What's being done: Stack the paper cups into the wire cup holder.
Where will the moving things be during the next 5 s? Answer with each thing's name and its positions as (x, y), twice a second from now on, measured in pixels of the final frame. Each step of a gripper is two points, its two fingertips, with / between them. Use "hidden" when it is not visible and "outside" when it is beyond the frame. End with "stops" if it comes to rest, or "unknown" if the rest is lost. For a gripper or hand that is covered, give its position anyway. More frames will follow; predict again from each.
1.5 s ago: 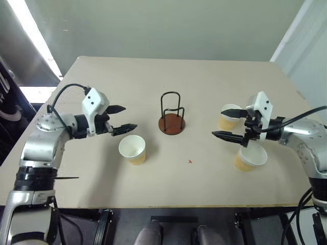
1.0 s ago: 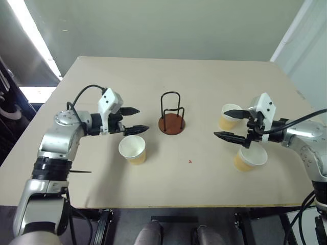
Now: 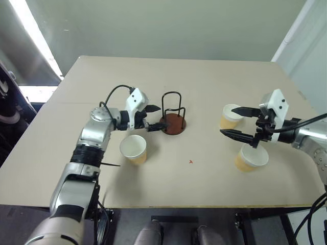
black wire cup holder with wooden base: (172, 115) (177, 115) (182, 115) (189, 124) (193, 143) (195, 151) stops
left gripper: (161, 108)/(168, 125) (169, 111)/(173, 122) (176, 113)/(179, 119) (185, 124)/(186, 127) (190, 142)/(190, 145) (193, 148)/(193, 159) (188, 138)/(187, 162) (175, 120)/(177, 144) (166, 107)/(172, 129) (163, 108)/(169, 131) (161, 109)/(167, 131)
right gripper: (231, 110)/(220, 131) (236, 110)/(224, 131) (240, 110)/(228, 131) (249, 112)/(235, 132) (259, 112)/(244, 133) (260, 111)/(245, 133) (256, 106)/(241, 128) (246, 103)/(234, 125) (235, 110)/(228, 131) (229, 114)/(225, 129) (232, 119)/(226, 126)

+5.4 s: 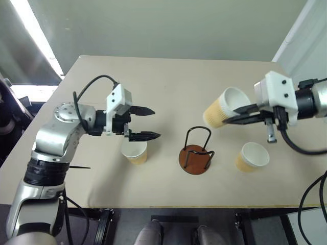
yellow paper cup: (226, 107) (216, 123) (207, 138) (199, 150) stops
yellow paper cup: (133, 150) (133, 150) (133, 150) (133, 150) (133, 150) (133, 150) (133, 150) (133, 150) (132, 150) (143, 136) (158, 119)
left gripper: (155, 113)/(161, 135) (162, 115)/(167, 138) (161, 115)/(166, 137) (158, 113)/(163, 135) (146, 120)/(148, 145) (134, 127)/(133, 156) (132, 135)/(130, 163) (133, 142)/(131, 163) (135, 148)/(134, 160) (144, 138)/(146, 146) (156, 124)/(160, 131)
right gripper: (233, 111)/(222, 121) (219, 129)/(212, 138) (210, 130)/(209, 146) (202, 124)/(204, 146) (211, 112)/(211, 134) (219, 101)/(218, 121) (220, 99)/(219, 119) (220, 100)/(219, 120) (220, 100)/(219, 120) (223, 104)/(221, 123) (226, 112)/(225, 130)

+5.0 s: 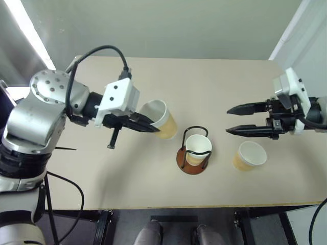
yellow paper cup: (158, 119) (176, 118) (189, 120) (197, 125) (202, 129) (202, 137) (202, 144) stops
left gripper: (156, 124)/(160, 131) (171, 120)/(176, 129) (183, 122)/(187, 132) (192, 128)/(194, 137) (197, 130)/(197, 141) (204, 127)/(196, 144) (210, 123)/(194, 148) (187, 97)/(181, 125) (165, 98)/(163, 124) (156, 101)/(156, 127) (154, 102)/(155, 127)
right gripper: (226, 112)/(225, 130) (238, 116)/(236, 135) (251, 111)/(247, 132) (258, 104)/(253, 125) (259, 103)/(254, 124) (260, 104)/(254, 124) (261, 104)/(255, 124) (261, 132)/(258, 151) (253, 151)/(253, 169) (246, 154)/(246, 172) (249, 159)/(245, 168)

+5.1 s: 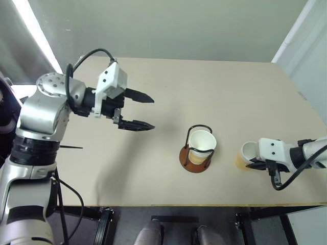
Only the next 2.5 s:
yellow paper cup: (250, 156) (238, 139) (222, 118) (213, 117) (210, 125) (207, 133)
left gripper: (154, 102)/(155, 127) (153, 104)/(153, 129) (151, 105)/(150, 131) stops
right gripper: (249, 160)/(245, 166) (240, 143)/(234, 151) (228, 121)/(220, 132) (220, 119)/(212, 130) (217, 126)/(211, 138) (214, 133)/(211, 145)

